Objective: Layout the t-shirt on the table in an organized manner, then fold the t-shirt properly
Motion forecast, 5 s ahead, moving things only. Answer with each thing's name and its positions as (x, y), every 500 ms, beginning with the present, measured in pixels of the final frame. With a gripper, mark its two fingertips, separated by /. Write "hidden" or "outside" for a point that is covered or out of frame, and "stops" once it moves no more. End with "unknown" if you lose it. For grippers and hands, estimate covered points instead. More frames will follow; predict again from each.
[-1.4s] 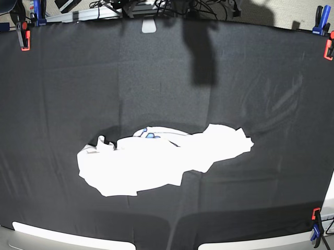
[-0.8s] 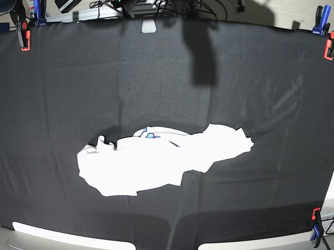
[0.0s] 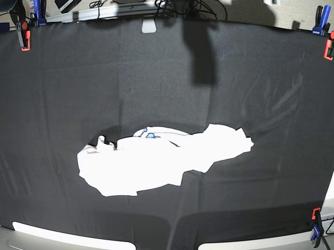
white printed t-shirt: (155, 158) (155, 158) (155, 158) (155, 158) (155, 158) (155, 158) (155, 158) (155, 158) (155, 158) (155, 158) (157, 151)
robot's left gripper: (253, 13)/(248, 13) (266, 32)/(260, 31) (276, 70)/(269, 68) (287, 103)/(280, 101) (289, 119)/(282, 117) (288, 117)/(281, 115) stops
robot's right gripper: outside outside (128, 40)/(119, 46) (121, 99)/(102, 111) (134, 136)/(116, 147) (183, 164)/(169, 174) (195, 160)/(184, 170) (194, 163)/(185, 172) (189, 160)/(179, 168) (188, 157)/(188, 158) (173, 120)/(172, 120)

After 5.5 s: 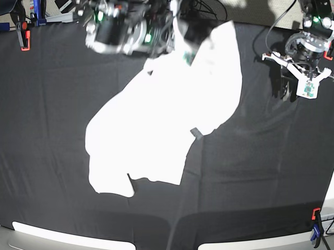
white printed t-shirt: (161, 117) (165, 108) (165, 106) (165, 106) (165, 106) (165, 108) (168, 116) (179, 135) (176, 151) (114, 143) (88, 131)
robot's right gripper: (201, 43)/(201, 44) (214, 27)/(214, 28) (228, 39)/(224, 53) (235, 86)/(226, 104) (228, 89)/(220, 105) (232, 86)/(228, 94) (244, 119)/(243, 119) (296, 139)/(295, 140) (168, 210)/(168, 211) (28, 172)/(28, 172) outside

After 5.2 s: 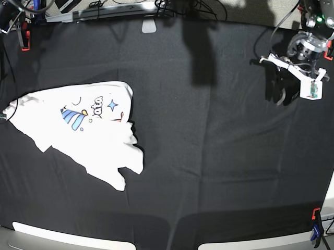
white printed t-shirt: (85, 127) (85, 127) (85, 127) (85, 128) (74, 134) (64, 139) (59, 140) stops
robot's left gripper: (282, 120)/(275, 119) (212, 141)/(205, 138) (206, 129)/(199, 127) (206, 129)/(200, 126) (207, 129)/(200, 126) (206, 129)/(200, 126) (179, 143)/(173, 140) (159, 146)/(153, 142) (144, 144)/(137, 141) (109, 151)/(104, 146) (118, 153)/(112, 147)
robot's right gripper: outside (38, 156)/(27, 161) (120, 124)/(111, 136) (120, 127)/(112, 137) (88, 168)/(87, 169) (25, 169)/(25, 169) outside (21, 172)/(13, 175) outside (39, 128)/(31, 130) (72, 135)/(64, 137)

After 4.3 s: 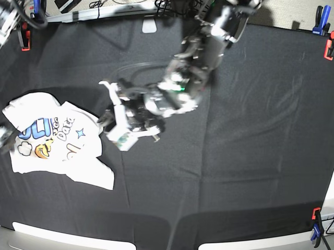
white printed t-shirt: (58, 142) (58, 142) (58, 142) (63, 142) (84, 144) (105, 145) (121, 143) (133, 137) (142, 133) stops
robot's left gripper: (112, 146)/(107, 141) (116, 153)/(110, 146) (132, 163)/(125, 157) (199, 151)/(192, 147) (218, 148)/(210, 143) (218, 148)/(210, 143) (284, 144)/(276, 143) (295, 146)/(287, 145) stops
robot's right gripper: (15, 149)/(7, 151) (65, 121)/(57, 123) (77, 145)/(68, 148) (99, 145)/(89, 147) (90, 137)/(80, 138) (126, 154)/(125, 154) (214, 112)/(213, 115) (194, 153)/(185, 163) (93, 164)/(83, 169) (94, 131)/(86, 139) (89, 142)/(80, 149)

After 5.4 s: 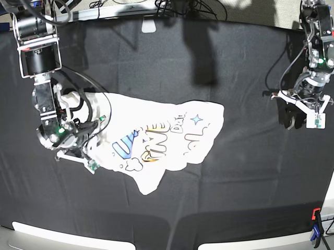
white printed t-shirt: (142, 133) (141, 136) (141, 136) (141, 136) (141, 135) (142, 134) (149, 132) (156, 129) (162, 127) stops
robot's left gripper: (294, 145)/(287, 144) (294, 142)/(286, 142) (286, 145)/(277, 144) (241, 171)/(231, 168) (217, 169)/(207, 164) (222, 144)/(213, 141) (197, 131)/(192, 129) (234, 148)/(233, 148) (292, 94)/(292, 94) (294, 136)/(285, 137) (267, 140)/(259, 140)
robot's right gripper: (93, 143)/(92, 143) (73, 200)/(73, 200) (65, 201)/(64, 201) (108, 161)/(107, 161) (115, 128)/(114, 129) stops

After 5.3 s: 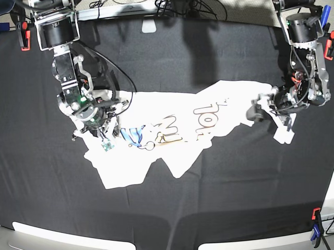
white printed t-shirt: (161, 127) (169, 128) (176, 125) (177, 124) (177, 124) (177, 124) (192, 128) (203, 131) stops
robot's left gripper: (252, 135)/(250, 134) (309, 132)/(308, 132) (326, 101)/(325, 102) (309, 145)/(298, 146) (249, 169)/(239, 166) (238, 170)/(228, 167) (243, 173)/(242, 173) (323, 188)/(323, 188) (332, 183)/(322, 186) (317, 183)/(306, 184) (293, 141)/(282, 142)
robot's right gripper: (115, 129)/(115, 129) (116, 129)/(115, 129) (117, 128)/(116, 129) (117, 129)/(117, 129) (117, 128)/(116, 128) (117, 128)/(116, 128) (117, 128)/(116, 128) (117, 128)/(117, 128) (118, 128)/(117, 128) (123, 144)/(122, 144) (96, 139)/(81, 146)

